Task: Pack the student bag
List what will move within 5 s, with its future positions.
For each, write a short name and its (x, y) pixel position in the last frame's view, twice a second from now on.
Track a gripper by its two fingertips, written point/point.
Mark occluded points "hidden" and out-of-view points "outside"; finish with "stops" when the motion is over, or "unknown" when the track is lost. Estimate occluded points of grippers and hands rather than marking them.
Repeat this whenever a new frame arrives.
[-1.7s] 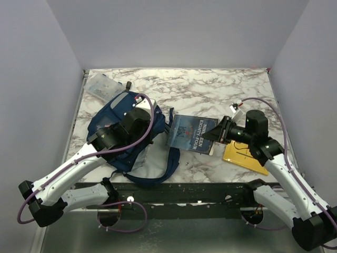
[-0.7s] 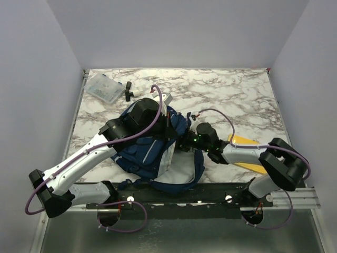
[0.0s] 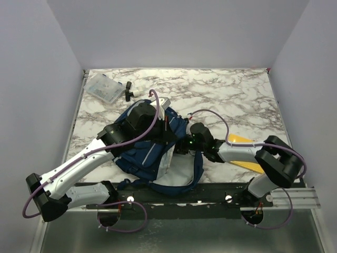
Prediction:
navy blue backpack: (157, 148) (155, 147) (154, 146) (152, 146) (150, 145) (149, 145) (147, 144) (145, 144) (144, 143) (142, 143) (141, 142)
yellow book: (248, 154) (245, 153) (241, 152) (238, 150) (235, 149) (231, 148) (228, 146) (225, 145) (222, 144) (218, 142) (215, 141)
robot's left gripper: (177, 138)/(177, 138) (170, 138)/(170, 138) (167, 146)/(167, 146) (167, 152)/(167, 152) (166, 154)/(166, 154) (164, 154)/(172, 156) (180, 160)/(189, 165) (178, 160)/(187, 165) (184, 159)/(196, 160) (200, 149)/(214, 146) (194, 144)/(209, 139)
robot's right gripper: (163, 148)/(167, 150) (191, 144)/(201, 146) (232, 125)/(243, 137) (268, 139)/(272, 156) (270, 147)/(274, 165) (253, 137)/(257, 154) (253, 135)/(259, 152) (269, 145)/(270, 162) (224, 143)/(230, 158) (221, 129)/(233, 140) (222, 127)/(233, 136)

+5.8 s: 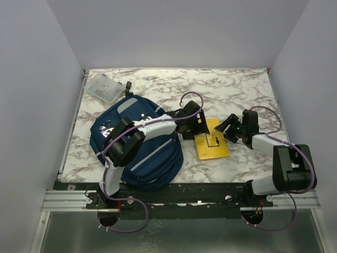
yellow book: (210, 139) (196, 148) (196, 148) (196, 148) (196, 148) (196, 148) (196, 144) (199, 134) stops
robot's left gripper: (196, 138)/(209, 133) (198, 130)/(211, 125) (187, 141)/(201, 137) (189, 151)/(202, 149) (186, 161)/(200, 160) (184, 173)/(199, 166) (191, 167)/(205, 159) (188, 144)/(205, 141) (183, 140)/(199, 136) (178, 133)/(195, 132) (180, 131)/(196, 130)
robot's right gripper: (215, 128)/(222, 135) (206, 137)/(210, 143) (205, 141)/(209, 145) (207, 143)/(209, 145) (201, 133)/(207, 138) (192, 118)/(199, 122) (205, 123)/(213, 130) (209, 132)/(216, 138) (212, 137)/(217, 142) (212, 137)/(217, 141) (210, 135)/(214, 138)

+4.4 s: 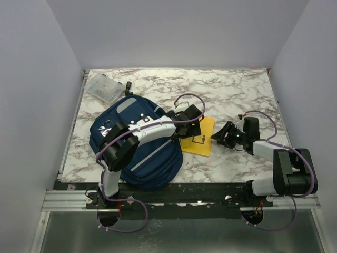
yellow book: (198, 135) (197, 135) (200, 137) (193, 142) (182, 149) (180, 146) (171, 145) (171, 148) (171, 151) (192, 142) (233, 133)
robot's left gripper: (179, 136)/(196, 133) (176, 130)/(193, 129) (186, 136)/(200, 133) (186, 141)/(201, 137) (179, 143)/(190, 139) (181, 138)/(182, 138) (171, 145)/(172, 146) (170, 161)/(170, 162) (164, 154)/(169, 161) (151, 145)/(165, 147) (160, 153)/(175, 161)
robot's right gripper: (212, 137)/(217, 141) (210, 136)/(214, 139) (210, 133)/(213, 136) (202, 137)/(204, 139) (190, 150)/(192, 152) (189, 140)/(194, 144) (192, 134)/(198, 130) (179, 157)/(178, 149) (176, 158)/(176, 157) (208, 135)/(209, 136) (241, 134)/(242, 134)

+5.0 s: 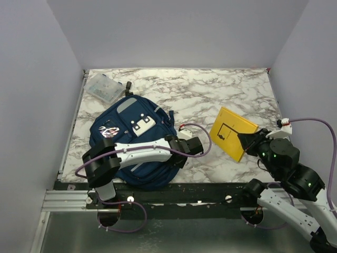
navy blue backpack: (138, 141) (136, 140) (136, 139) (141, 140) (160, 147) (160, 147) (161, 142) (162, 137) stops
yellow book: (233, 133) (229, 139) (214, 145) (186, 149) (173, 140) hidden hidden hidden hidden hidden hidden
robot's left gripper: (160, 153)/(175, 161) (165, 156)/(168, 158) (166, 144)/(166, 144) (167, 133)/(167, 133) (179, 130)/(179, 130) (179, 133)/(179, 133) (181, 132)/(181, 132) (189, 112)/(189, 112) (189, 110)/(189, 110) (190, 111)/(190, 111) (191, 114)/(191, 114)
robot's right gripper: (241, 134)/(242, 134) (238, 138)/(239, 138) (227, 145)/(227, 145) (196, 146)/(196, 146) (172, 136)/(172, 137) (166, 139)/(175, 141) (180, 151)/(193, 152) (194, 142)/(207, 143) (174, 167)/(186, 165) (172, 165)/(178, 165) (175, 162)/(177, 162)

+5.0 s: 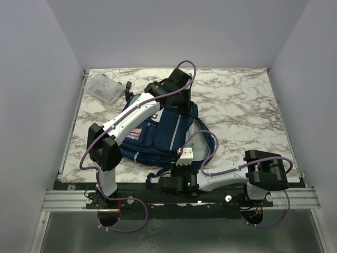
navy blue backpack: (163, 136) (164, 135) (165, 134) (165, 134) (163, 132) (162, 132) (162, 132) (162, 132) (156, 134) (144, 133) (144, 134)
robot's left gripper: (191, 114)/(191, 114) (173, 125)/(186, 126) (142, 159)/(151, 152) (146, 163)/(154, 155) (138, 154)/(144, 147) (138, 158)/(146, 148) (145, 174)/(151, 162) (156, 171)/(158, 168) (137, 159)/(137, 159) (118, 154)/(118, 154) (124, 157)/(127, 151)
robot's right gripper: (174, 162)/(178, 162) (178, 170)/(178, 170) (173, 176)/(173, 176) (174, 176)/(174, 176) (186, 173)/(186, 173) (177, 179)/(177, 179) (173, 180)/(173, 180) (173, 180)/(173, 180) (172, 180)/(172, 180) (177, 170)/(177, 170) (174, 175)/(174, 175)

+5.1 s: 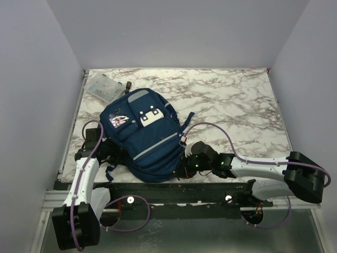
navy blue backpack: (144, 134) (170, 130) (181, 128) (181, 128) (176, 127) (165, 128) (165, 129) (165, 129) (162, 126) (157, 127) (157, 127)
robot's left gripper: (126, 157)/(129, 151) (148, 142)/(152, 139) (142, 143)/(152, 136) (159, 169)/(166, 161) (147, 153)/(147, 153) (129, 152)/(133, 147) (142, 166)/(148, 158) (163, 168)/(166, 164) (149, 157)/(149, 157) (129, 157)/(129, 157) (119, 156)/(128, 144)
robot's right gripper: (175, 175)/(175, 175) (176, 177)/(176, 177) (173, 176)/(173, 176) (171, 176)/(171, 176) (172, 171)/(172, 171) (175, 168)/(175, 168) (175, 170)/(175, 170) (175, 171)/(175, 171) (174, 166)/(174, 166) (184, 154)/(184, 154) (188, 146)/(197, 146)

